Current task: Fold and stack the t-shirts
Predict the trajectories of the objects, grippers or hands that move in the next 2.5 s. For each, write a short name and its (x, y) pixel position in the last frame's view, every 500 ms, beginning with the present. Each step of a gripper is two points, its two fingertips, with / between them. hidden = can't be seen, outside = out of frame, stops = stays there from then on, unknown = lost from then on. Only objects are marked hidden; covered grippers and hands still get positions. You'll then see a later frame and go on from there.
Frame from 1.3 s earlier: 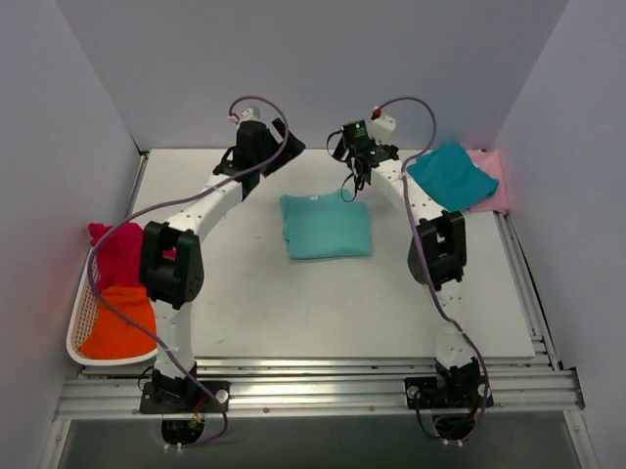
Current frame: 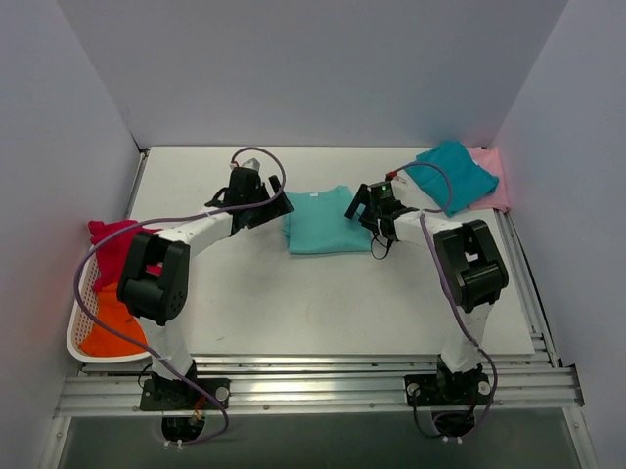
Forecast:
folded light teal t-shirt: (327, 222) (317, 222) (352, 173) (429, 187) (442, 191) (442, 191)
robot's left gripper: (269, 219)/(293, 209) (262, 220)/(286, 209) (259, 224)/(282, 214) (259, 223)/(281, 212) (260, 223)/(282, 213) (252, 201)/(278, 194)
robot's right gripper: (349, 215)/(376, 229) (337, 218)/(339, 219) (359, 152)/(361, 153) (450, 155)/(461, 162) (473, 172)/(498, 196) (409, 189)/(442, 209)

